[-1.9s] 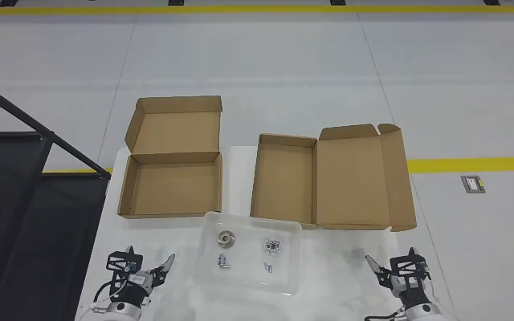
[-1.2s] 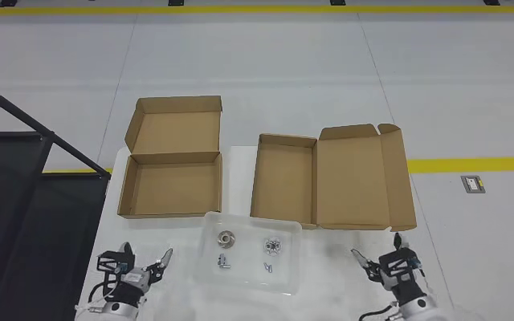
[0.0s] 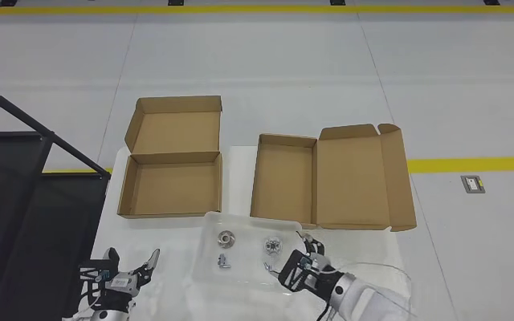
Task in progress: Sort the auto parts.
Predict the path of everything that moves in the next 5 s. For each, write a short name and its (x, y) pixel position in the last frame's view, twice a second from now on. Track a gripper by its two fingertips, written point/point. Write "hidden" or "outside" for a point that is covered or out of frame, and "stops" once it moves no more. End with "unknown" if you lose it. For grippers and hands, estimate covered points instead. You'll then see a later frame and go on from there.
round silver hub: (273, 246) (273, 246) (273, 246) (273, 246) (272, 220) (282, 159) (273, 144) (277, 146) (288, 161) (291, 172) (292, 181)
robot's right gripper: (269, 276)/(299, 226) (249, 279)/(270, 231) (257, 270)/(279, 228) (263, 256)/(274, 237) (253, 238)/(264, 217) (267, 173)/(282, 154) (259, 156)/(273, 138) (263, 158)/(276, 142) (279, 167)/(293, 155) (282, 178)/(296, 167) (283, 184)/(299, 173)

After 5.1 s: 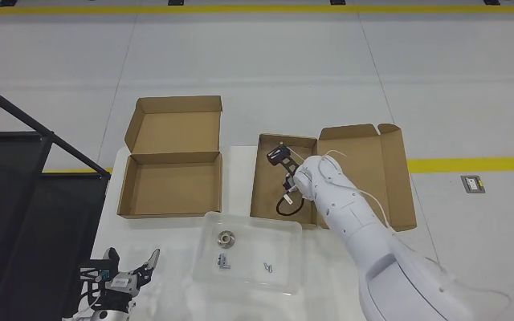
robot's right gripper: (282, 186)/(301, 173) (274, 186)/(306, 164) (260, 179)/(287, 150) (255, 199)/(274, 159) (266, 252)/(272, 197) (260, 255)/(265, 201) (250, 265)/(269, 218) (246, 276)/(268, 230) (249, 267)/(275, 229) (255, 267)/(269, 251) (256, 268)/(267, 258)

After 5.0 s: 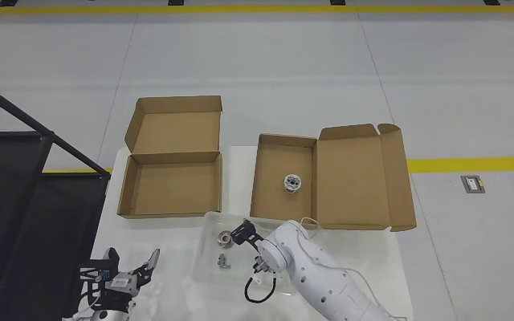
small silver bolt: (270, 269) (270, 269) hidden hidden hidden hidden hidden hidden hidden hidden (265, 189)
robot's right gripper: (256, 268)/(267, 258) (258, 269)/(268, 261) (262, 262)/(263, 262) (261, 241)/(262, 240) (265, 190)/(265, 189) (263, 186)/(263, 186) (269, 196)/(269, 196) (270, 201)/(273, 199) (261, 197)/(269, 192) (256, 191)/(265, 184) (263, 242)/(276, 224)

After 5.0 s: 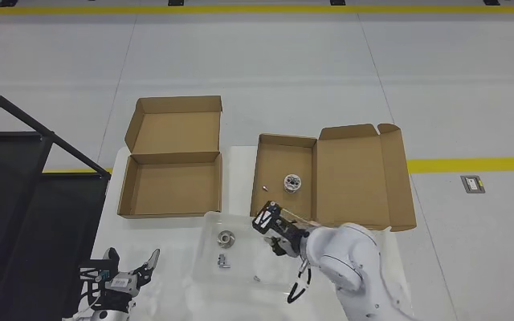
robot's right gripper: (263, 242)/(276, 224) (253, 271)/(279, 227) (244, 274)/(270, 232) (246, 283)/(266, 246) (250, 286)/(264, 257) (253, 283)/(262, 263) (254, 284)/(262, 267) (258, 274)/(259, 272) (254, 250)/(254, 250) (264, 201)/(265, 200) (270, 189)/(270, 189)

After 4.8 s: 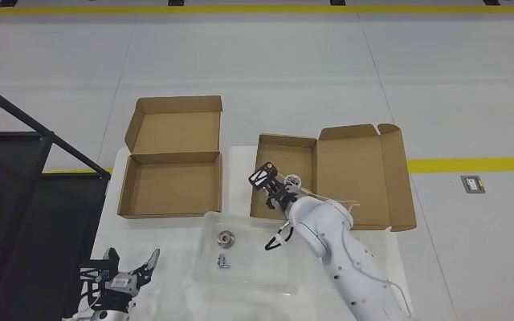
robot's left gripper: (109, 250)/(162, 251) (109, 250)/(162, 251) (109, 250)/(162, 251) (109, 250)/(162, 251) (109, 250)/(162, 251) (109, 250)/(162, 251) (130, 228)/(181, 254) (163, 223)/(204, 265) (173, 215)/(205, 259) (212, 205)/(222, 256) (216, 205)/(225, 257)
robot's right gripper: (268, 188)/(268, 187) (270, 192)/(271, 192) (277, 196)/(277, 196) (271, 201)/(280, 194) (265, 201)/(274, 194) (261, 197)/(268, 191) (246, 227)/(262, 206) (249, 267)/(280, 215) (262, 274)/(294, 213) (317, 296)/(358, 234) (317, 296)/(359, 235)

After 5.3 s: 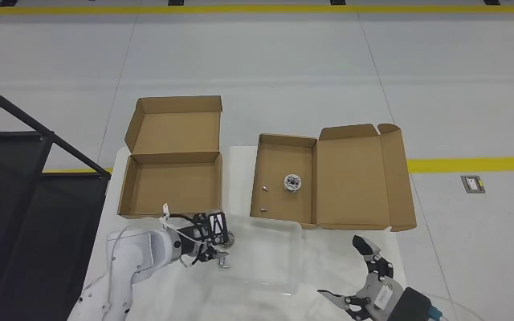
round metal impeller: (226, 239) (226, 239) (226, 239) (226, 239) (226, 239) (226, 239) (226, 239) (224, 232) (208, 213) (175, 195) (150, 183)
robot's left gripper: (218, 207)/(227, 258) (230, 214)/(228, 265) (228, 227)/(221, 273) (224, 226)/(219, 261) (226, 227)/(221, 253) (227, 228)/(223, 249) (228, 231)/(225, 250) (231, 232)/(230, 238) (216, 209)/(217, 215) (162, 189)/(165, 194) (148, 180)/(152, 186)

